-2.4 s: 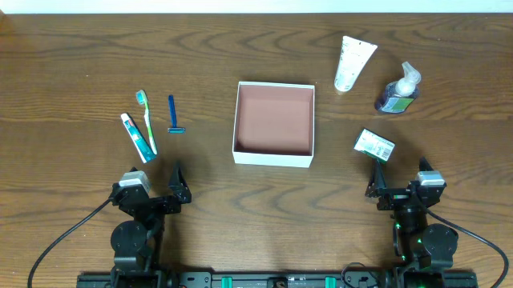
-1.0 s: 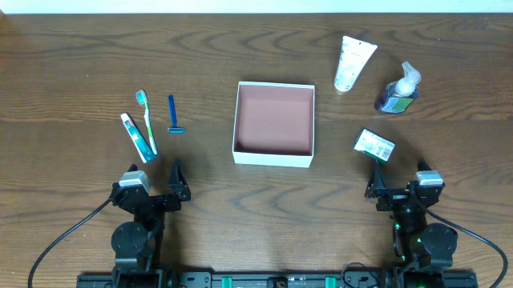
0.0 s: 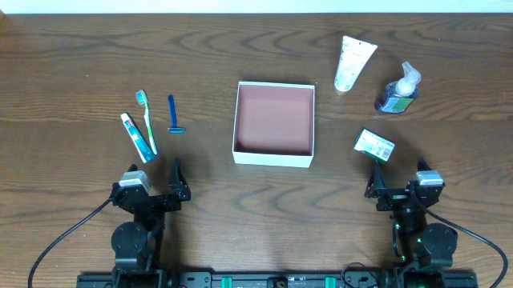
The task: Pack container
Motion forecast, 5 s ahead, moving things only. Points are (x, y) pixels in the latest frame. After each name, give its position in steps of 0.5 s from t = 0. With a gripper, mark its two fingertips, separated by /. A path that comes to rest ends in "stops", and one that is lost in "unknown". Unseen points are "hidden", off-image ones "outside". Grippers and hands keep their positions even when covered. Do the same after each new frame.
white lotion tube: (353, 62) (353, 62) (353, 62) (353, 62) (353, 62) (353, 62) (353, 62) (352, 62) (349, 59) (345, 53) (339, 36)
robot's right gripper: (376, 161)/(418, 159) (376, 161)/(418, 159) (377, 160)/(419, 160) (369, 154)/(410, 147) (355, 89)/(391, 81) (357, 59)/(395, 51) (355, 52)/(390, 46) (350, 52)/(375, 47) (358, 50)/(360, 50) (359, 50)/(359, 50) (352, 13)/(352, 13)

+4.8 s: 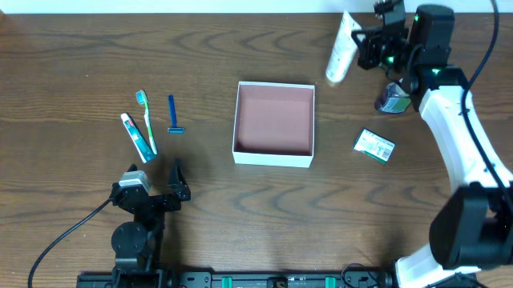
white lotion tube: (343, 49) (316, 40) (267, 59) (249, 78) (243, 80) (241, 88) (245, 89) (256, 94) (281, 108) stops
robot's right gripper: (353, 30)/(353, 30) (335, 18)/(335, 18) (271, 43)/(271, 43) (243, 63)/(243, 63) (237, 62)/(243, 61) (217, 73)/(229, 70) (223, 60)/(237, 56) (228, 58)/(242, 55) (320, 66)/(332, 68) (319, 93)/(331, 95) (312, 96)/(323, 97)

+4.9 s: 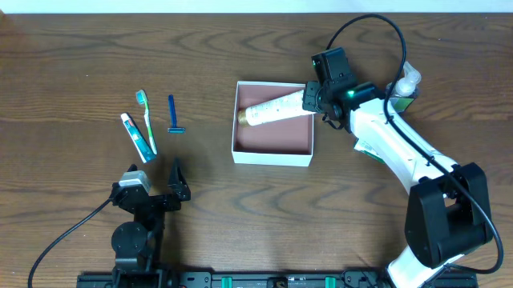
white lotion tube: (281, 108) (281, 108) (279, 107) (269, 103) (257, 101) (245, 104) stops
robot's right gripper: (312, 95)/(323, 97) (310, 96)/(319, 97) (314, 94)/(314, 94) (305, 83)/(305, 83) (256, 85)/(256, 85) (240, 78)/(241, 78) (232, 84)/(244, 78) (229, 79)/(242, 73) (235, 56)/(250, 51) (321, 78)/(344, 83) (404, 65)/(433, 78)

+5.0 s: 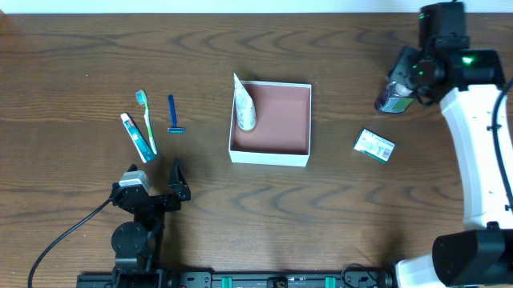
blue soap pump bottle: (399, 92) (399, 92) (399, 92) (398, 93) (398, 92) (393, 80) (322, 60) (280, 76) (275, 86) (272, 91) (268, 95)
robot's right gripper: (402, 67)/(429, 80) (425, 57)/(457, 66) (398, 64)/(424, 64) (393, 76)/(408, 75) (397, 74)/(403, 74) (402, 50)/(409, 49) (312, 34)/(319, 31) (273, 57)/(279, 54) (265, 63)/(271, 59) (264, 73)/(270, 70) (256, 77)/(265, 72)

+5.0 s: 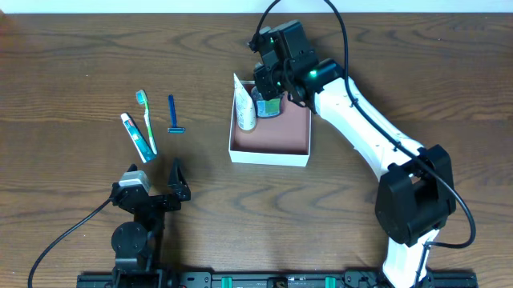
robot's right gripper: (255, 77)/(264, 72) (254, 83)/(270, 74) (246, 56)/(268, 45) (298, 51)/(333, 47) (376, 71)/(415, 77) (397, 96)/(439, 117) (368, 119)/(398, 144) (349, 132)/(379, 153) (358, 134)/(393, 152) (359, 133)/(394, 146) (354, 137)/(388, 149)

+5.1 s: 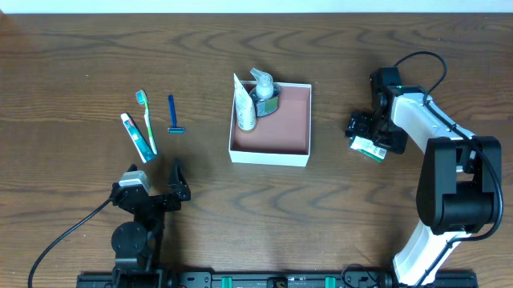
green and white soap carton: (370, 146) (368, 140) (364, 111) (336, 85) (294, 100) (285, 123) stops
robot's left gripper: (136, 165)/(176, 160) (136, 165)/(176, 160) (136, 165)/(176, 160) (136, 165)/(176, 160) (136, 165)/(176, 160) (136, 165)/(176, 160) (136, 165)/(176, 160) (136, 165)/(176, 160) (139, 171)/(176, 163) (127, 134)/(169, 121) (130, 129)/(169, 117)
robot's right gripper: (354, 137)/(388, 149) (354, 134)/(384, 145) (354, 99)/(386, 108) (316, 69)/(350, 70) (282, 89)/(316, 71) (276, 98)/(306, 77) (349, 61)/(387, 62) (396, 57)/(430, 74) (397, 64)/(431, 81) stops

